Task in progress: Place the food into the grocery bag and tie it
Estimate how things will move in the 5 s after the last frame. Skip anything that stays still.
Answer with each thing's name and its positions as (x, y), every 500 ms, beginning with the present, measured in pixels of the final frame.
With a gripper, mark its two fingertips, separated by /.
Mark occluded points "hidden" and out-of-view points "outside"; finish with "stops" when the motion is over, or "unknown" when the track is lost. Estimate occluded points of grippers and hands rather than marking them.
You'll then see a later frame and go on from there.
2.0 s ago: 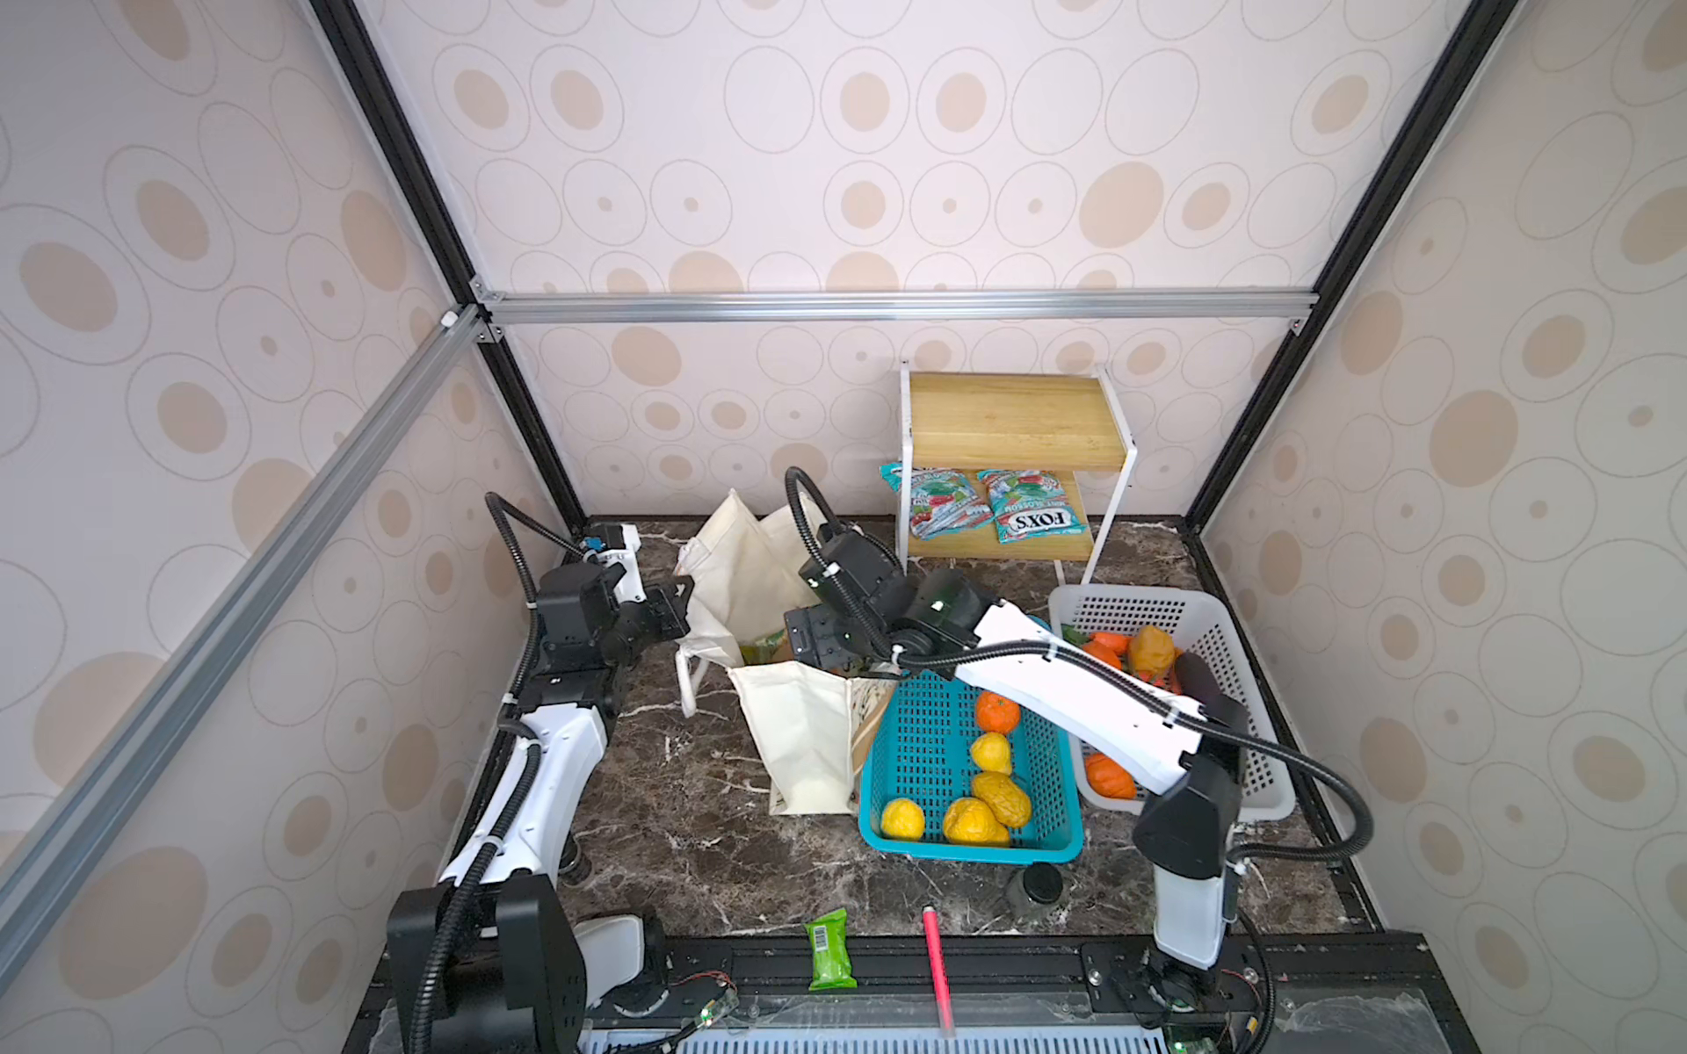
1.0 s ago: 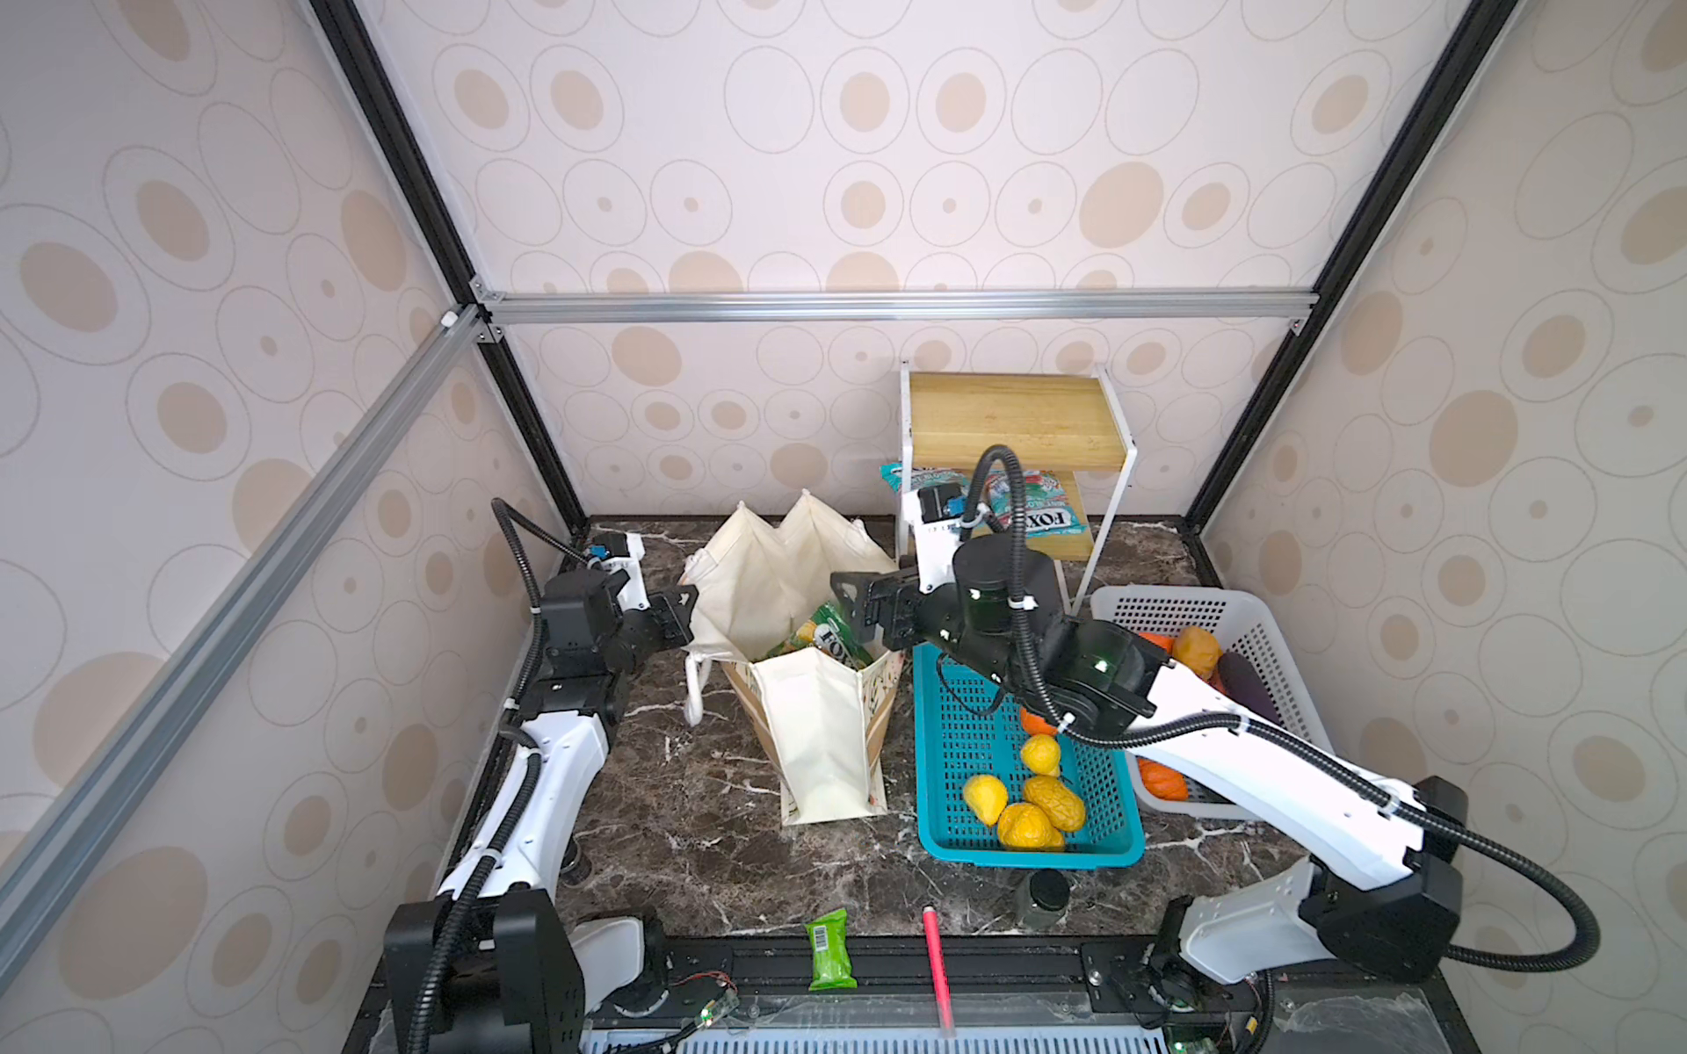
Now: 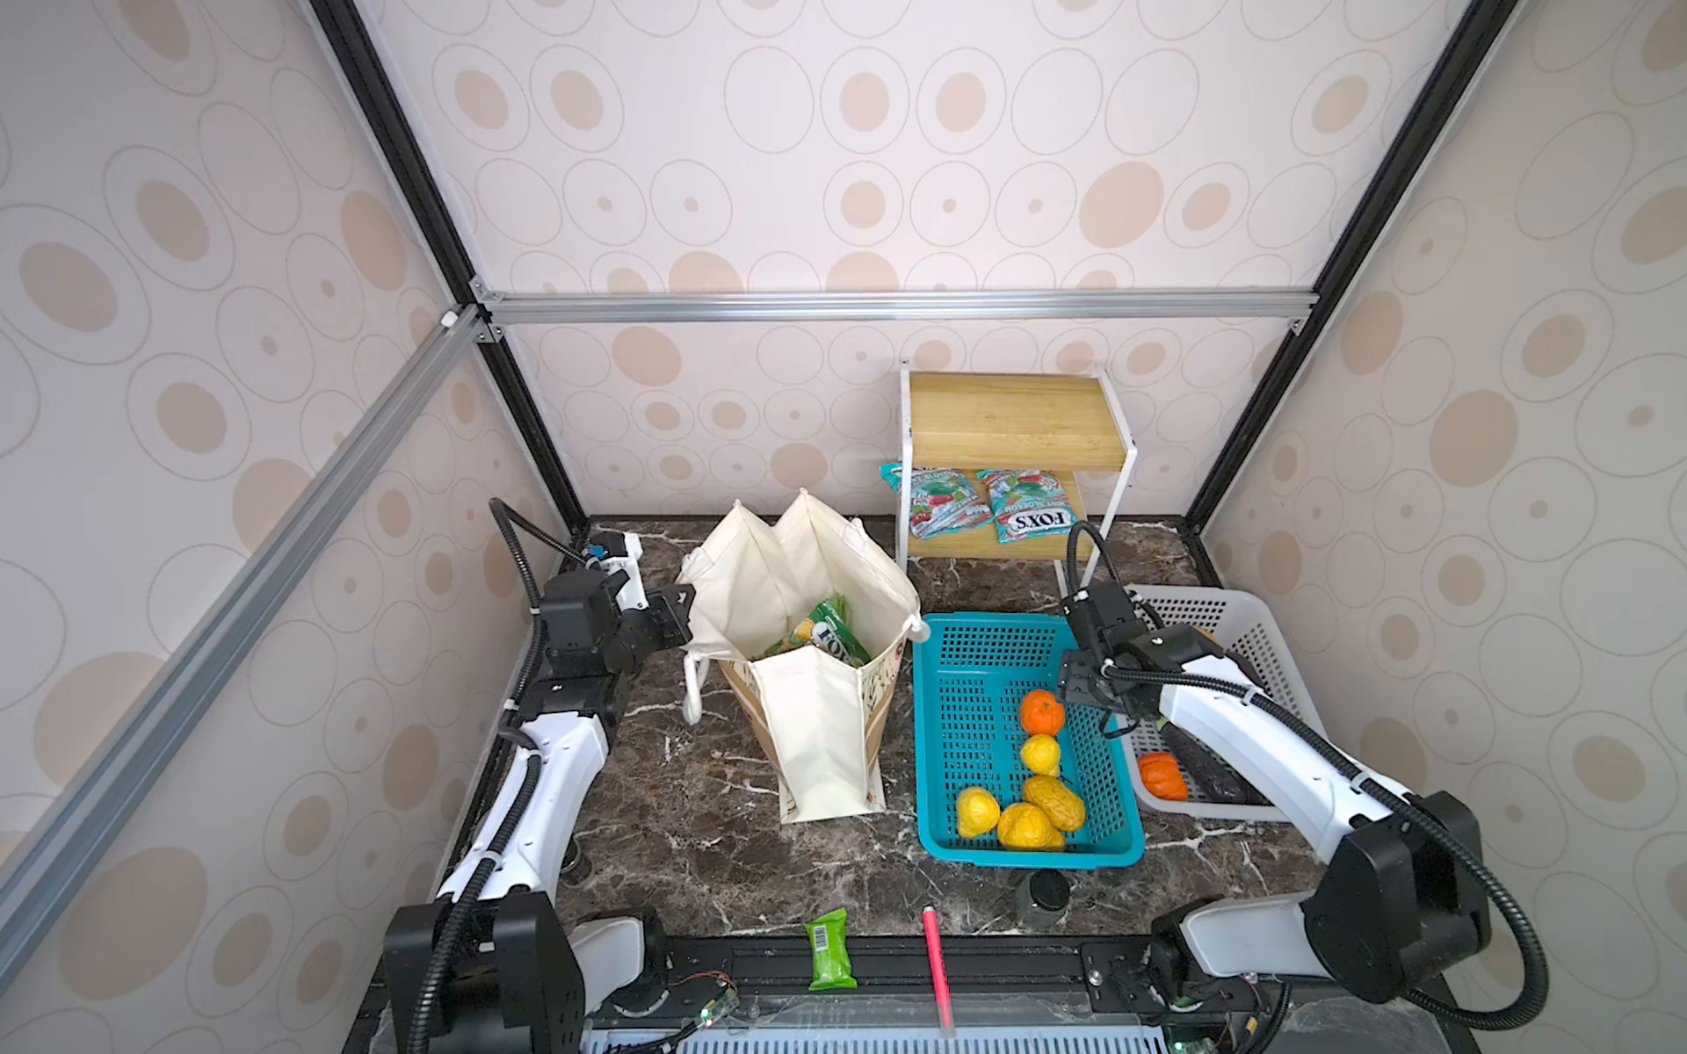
teal plastic basket: (1025, 738) (1023, 738) (991, 738) (975, 738) stops
white plastic basket: (1207, 701) (1205, 701) (1184, 704) stops
orange fruit: (1041, 711) (1039, 711) (1012, 711) stops
yellow lemon: (1041, 754) (1039, 754) (1010, 754) (994, 756) stops
yellow pear: (975, 812) (975, 812) (941, 809) (914, 808) stops
golden pear: (1028, 827) (1025, 827) (994, 827) (978, 827) stops
yellow mango: (1054, 801) (1052, 801) (1023, 801) (1007, 804) stops
small orange pumpkin: (1163, 775) (1160, 775) (1131, 780) (1115, 780) stops
brown potato: hidden (1194, 651) (1170, 653) (1155, 653) hidden (1149, 659) hidden hidden (1149, 656) stops
dark cucumber: (1202, 764) (1199, 764) (1176, 769) (1157, 767) stops
robot's right gripper: (1076, 682)/(1133, 692) (1073, 704)/(1122, 719) (1053, 715)/(1091, 727) (1038, 716)/(1089, 729) (1102, 681)/(1163, 706) (1168, 700)/(1227, 727) (1182, 697)/(1236, 712) (1182, 701)/(1229, 719) (1186, 701)/(1231, 723) stops

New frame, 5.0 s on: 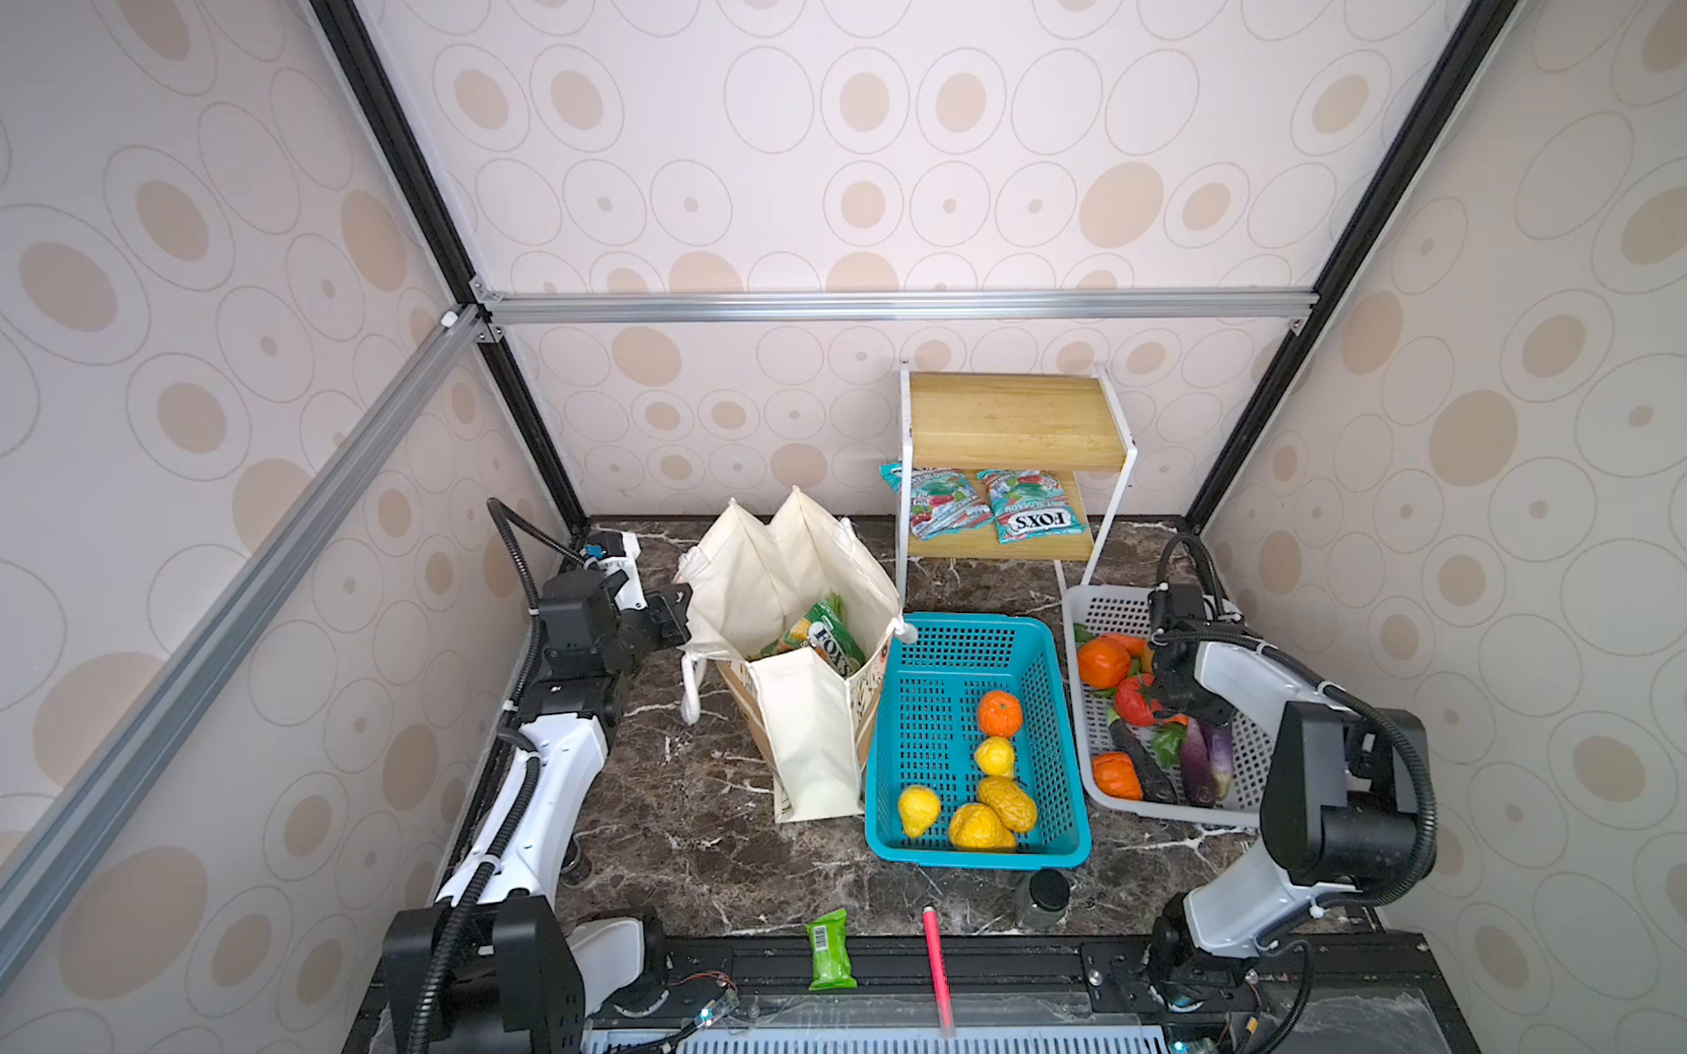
purple eggplant: (1215, 727) (1213, 725) (1213, 725) (1212, 725) (1210, 724) (1207, 716) (1205, 703) (1198, 678) (1190, 653) (1090, 597) (965, 532)
dark purple sweet potato: (1194, 764) (1197, 764) (1197, 764) (1196, 762) (1191, 764) (1183, 761) (1174, 757) (1169, 750) stops
robot's right gripper: (1197, 704)/(1224, 714) (1190, 692)/(1229, 706) (1200, 689)/(1230, 697) (1172, 687)/(1238, 699) (1176, 690)/(1227, 697) (1190, 687)/(1221, 691) (1191, 668)/(1221, 673) (1183, 645)/(1212, 652) (1183, 617)/(1214, 625) (1122, 566)/(1153, 569) (954, 515)/(984, 512)

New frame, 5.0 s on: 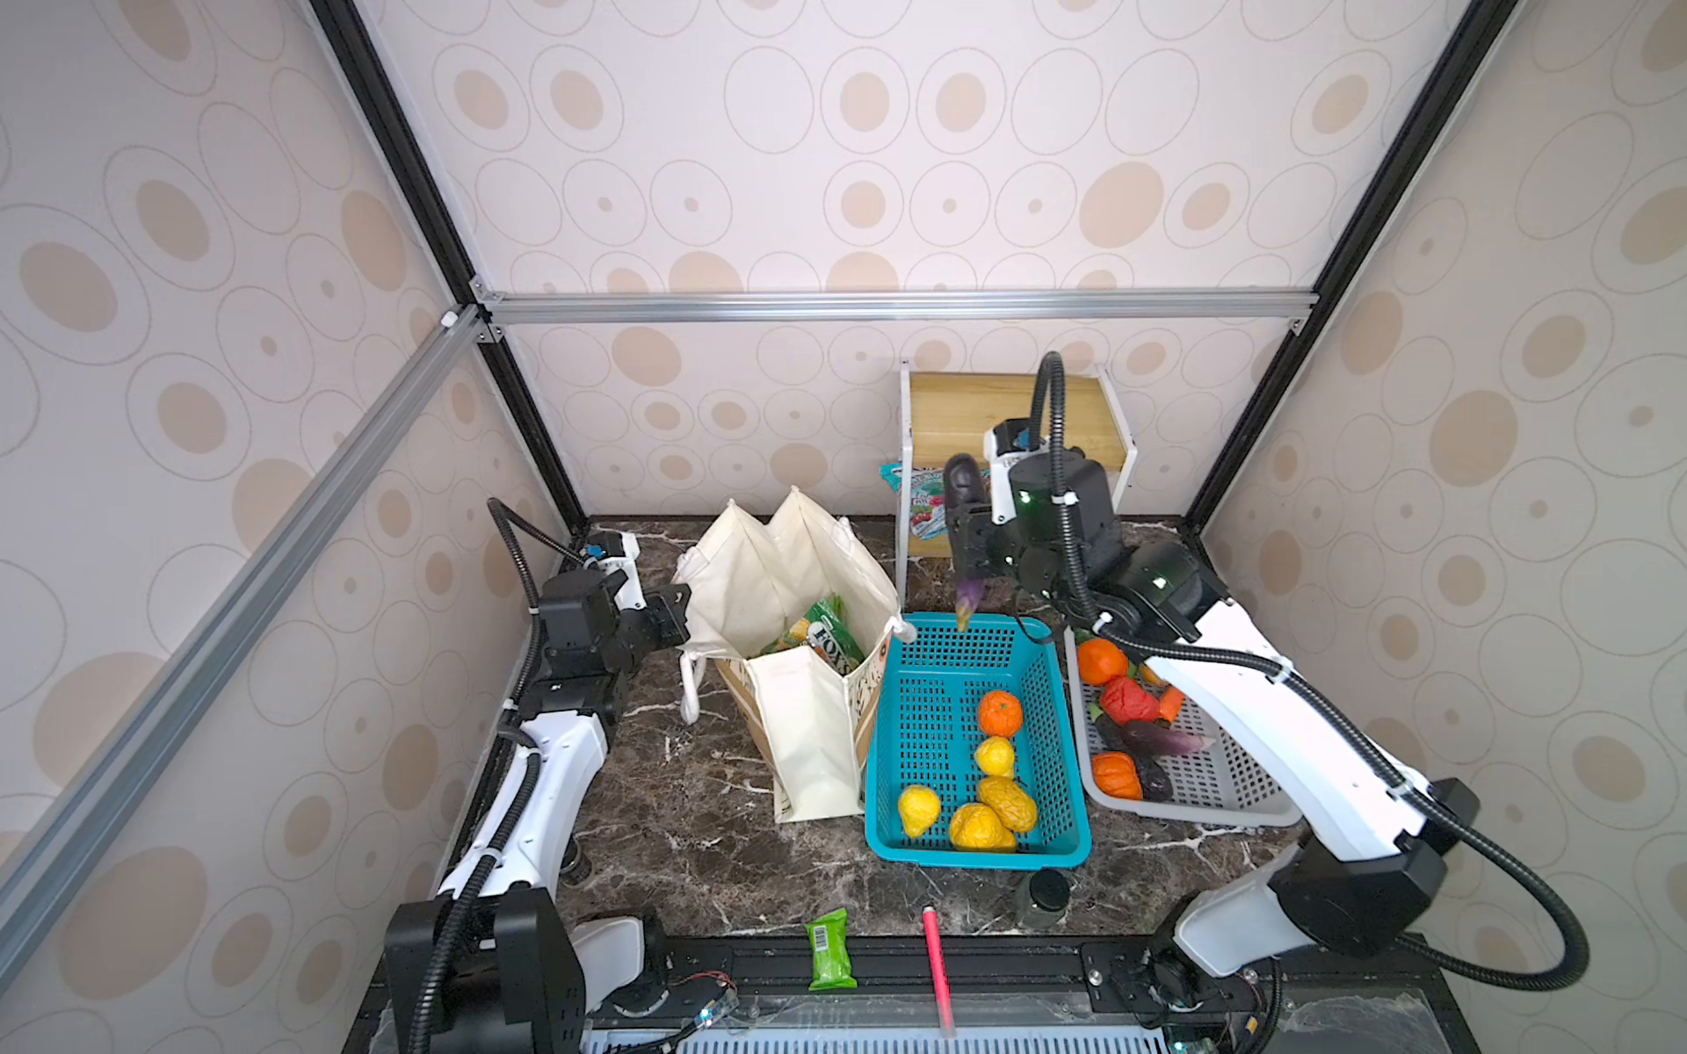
cream tote bag: (793, 651) (788, 651) (788, 651) (791, 651) (791, 651) (791, 651) (784, 645) (775, 638) (767, 635) stops
purple eggplant: (965, 532) (883, 503) (886, 490) (841, 495) (792, 589) (781, 624) (760, 634) (735, 640) (730, 640) (738, 640) (725, 632)
green snack packet: (830, 632) (828, 632) (828, 632) (830, 632) (830, 637) hidden hidden (799, 619) stops
robot's left gripper: (686, 588)/(687, 588) (686, 588)/(686, 588) (686, 588)/(686, 588) (686, 588)/(687, 588) (686, 588)/(686, 588) (683, 589)/(683, 589) (677, 588)/(677, 588) (670, 572)/(671, 572) (670, 568)/(670, 568) (683, 544)/(698, 538) (592, 503)/(639, 464)
robot's right gripper: (954, 515)/(984, 512) (870, 488)/(898, 484) (870, 473)/(899, 468) (842, 470)/(869, 466) (775, 600)/(799, 590) (776, 635)/(799, 625) (756, 631)/(807, 609) (825, 555)/(886, 536) (844, 602)/(846, 601) (819, 603)/(821, 602) (838, 603)/(841, 602)

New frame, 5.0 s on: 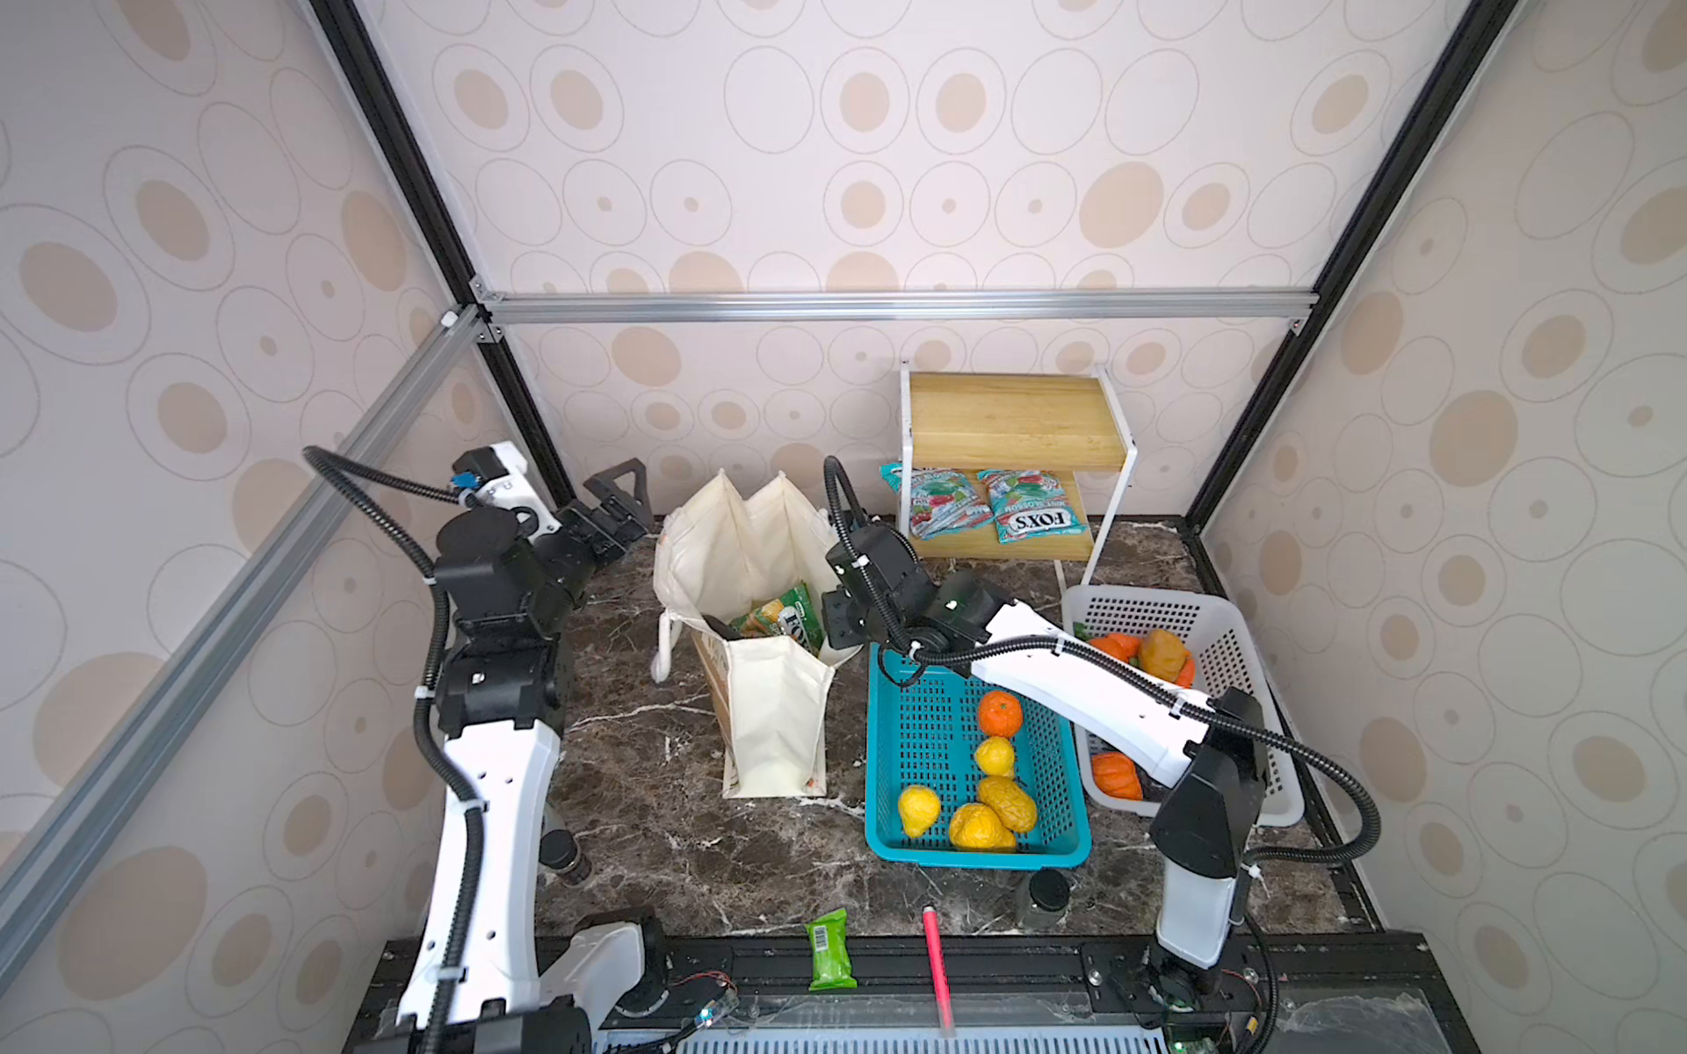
robot's left gripper: (592, 503)/(639, 464) (632, 672)/(625, 604) (676, 660)/(658, 625) (601, 577)/(601, 575) (571, 579)/(572, 577) (566, 585)/(567, 583) (570, 591)/(571, 589) stops
robot's right gripper: (838, 603)/(841, 602) (842, 606)/(845, 605) (839, 606)/(842, 606) (824, 609)/(860, 601) (913, 577)/(969, 597) (902, 642)/(936, 681) (870, 622)/(887, 663) (851, 599)/(859, 641) (851, 614)/(851, 614) (852, 611)/(867, 641) (819, 605)/(824, 625)

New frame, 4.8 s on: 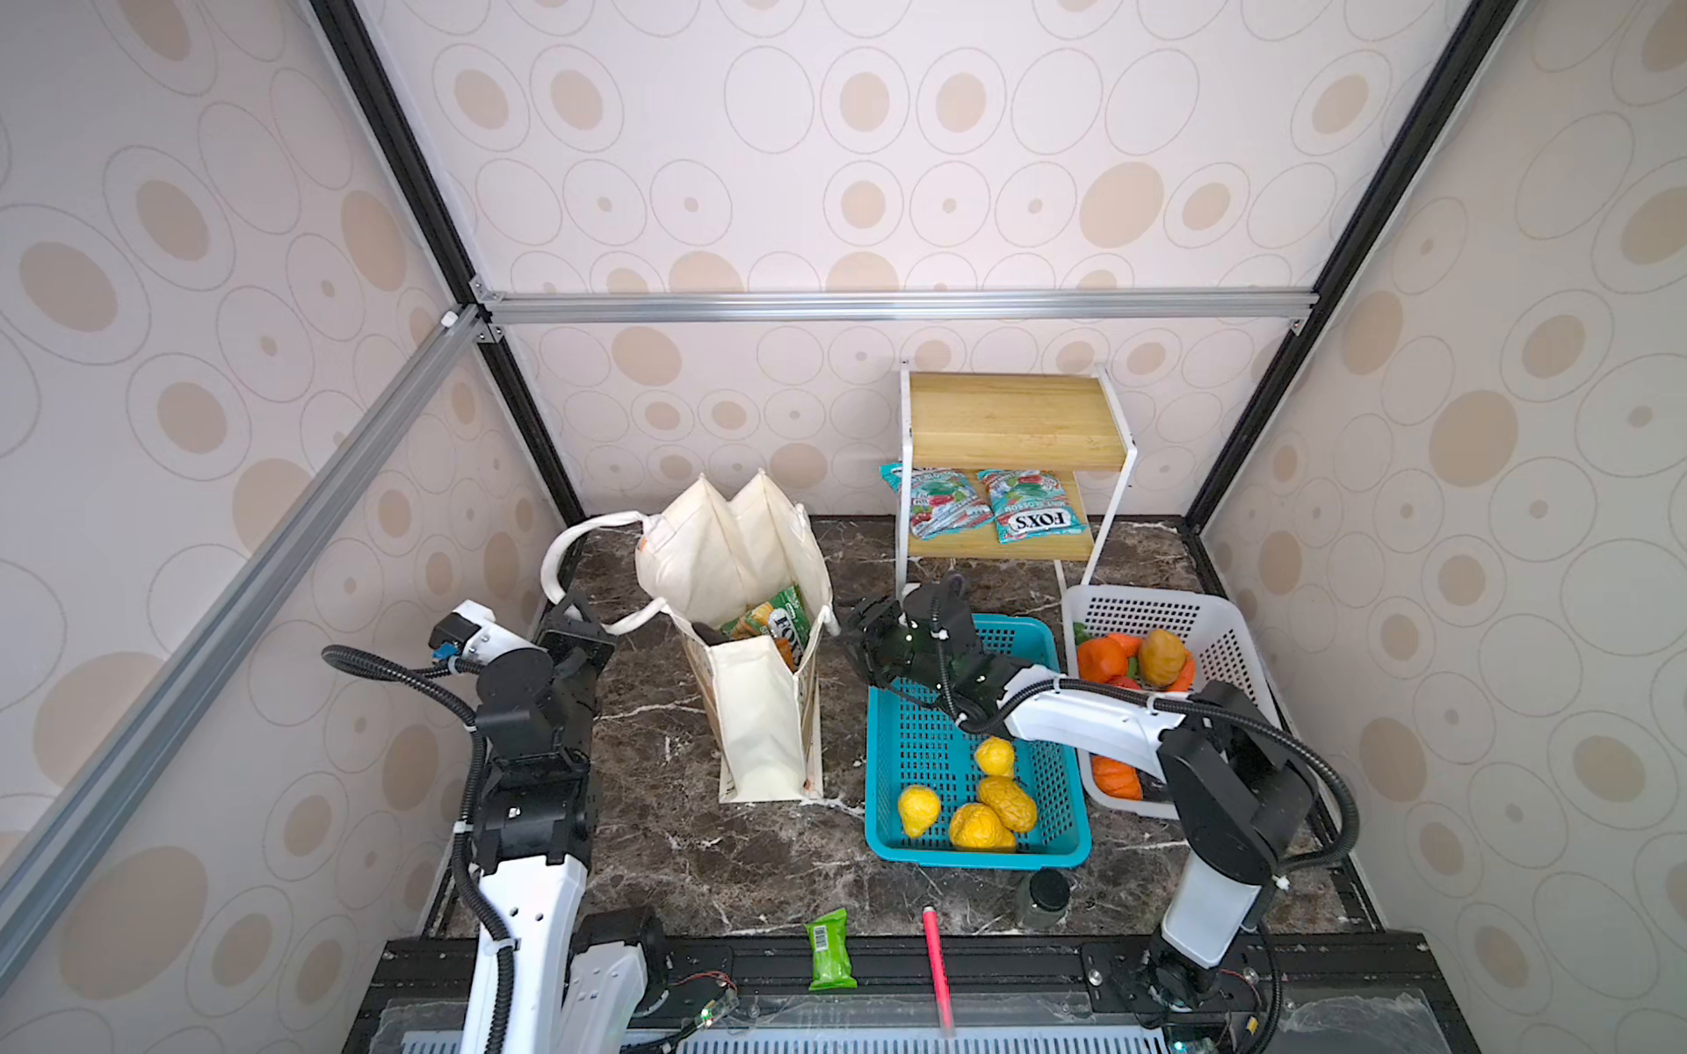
cream tote bag: (746, 630) (746, 630) (741, 632) (769, 646) stops
purple eggplant: (712, 640) (712, 640) (712, 640) (749, 642) stops
robot's left gripper: (575, 597)/(576, 595) (576, 598)/(577, 596) (607, 552)/(609, 550) (731, 490)/(733, 490) (774, 493)/(776, 492) (783, 514)/(811, 511) (747, 506)/(800, 500) (694, 479)/(759, 463) (712, 530)/(734, 480) (738, 501)/(747, 475) (755, 507)/(765, 482)
robot's right gripper: (827, 607)/(837, 639) (830, 612)/(831, 613) (868, 560)/(869, 560) (810, 543)/(812, 542) (782, 561)/(784, 559) (776, 541)/(778, 540) (763, 549)/(764, 548) stops

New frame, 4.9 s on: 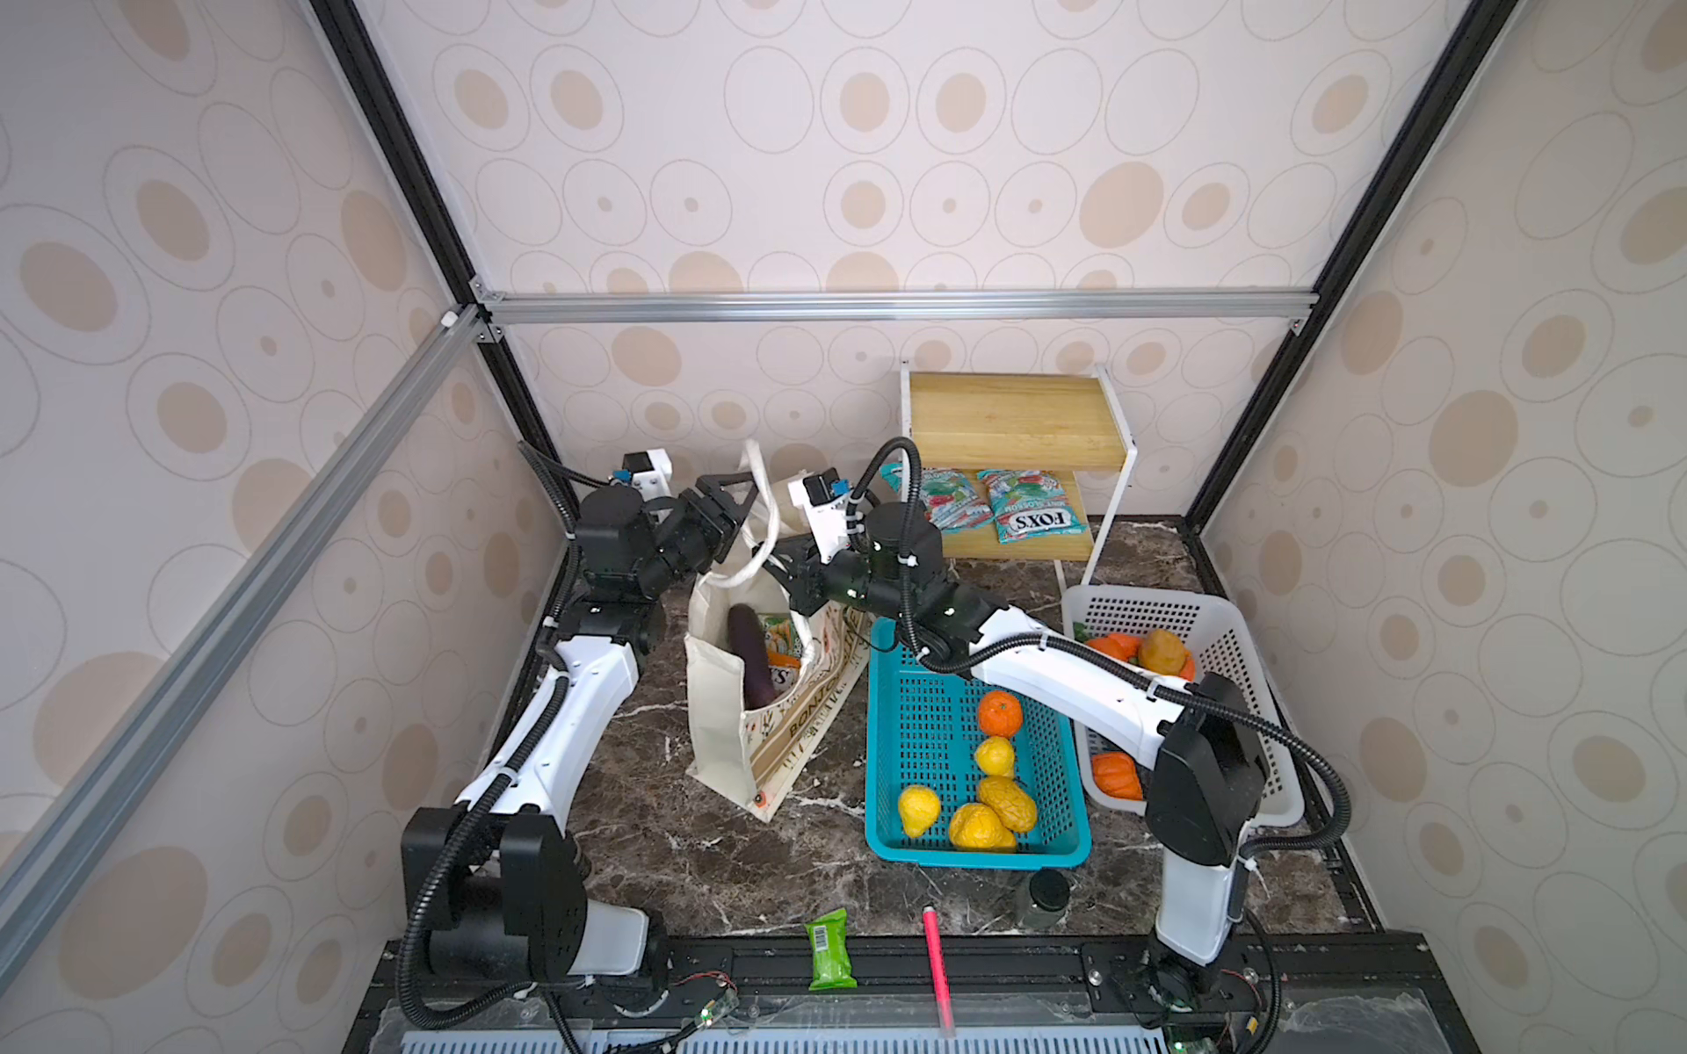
cream tote bag: (775, 653) (775, 653) (775, 653) (775, 653) (773, 653) (771, 653) (771, 653) (770, 644) (762, 616) stops
robot's left gripper: (752, 506)/(763, 478) (764, 486)/(765, 484) (760, 470)/(761, 469) (758, 470)/(759, 469) (756, 469)/(757, 468) (751, 471)/(752, 470) (742, 471)/(742, 470) (699, 463)/(700, 462) (661, 463)/(662, 461) (639, 469)/(640, 468) (623, 490)/(623, 488)
robot's right gripper: (755, 552)/(757, 551) (759, 550)/(764, 546) (808, 541)/(826, 528) (755, 580)/(770, 562) (715, 581)/(728, 559) (698, 569)/(710, 553) (699, 568)/(700, 567) (728, 567)/(728, 567) (777, 538)/(777, 538) (818, 519)/(818, 519) (818, 526)/(818, 526)

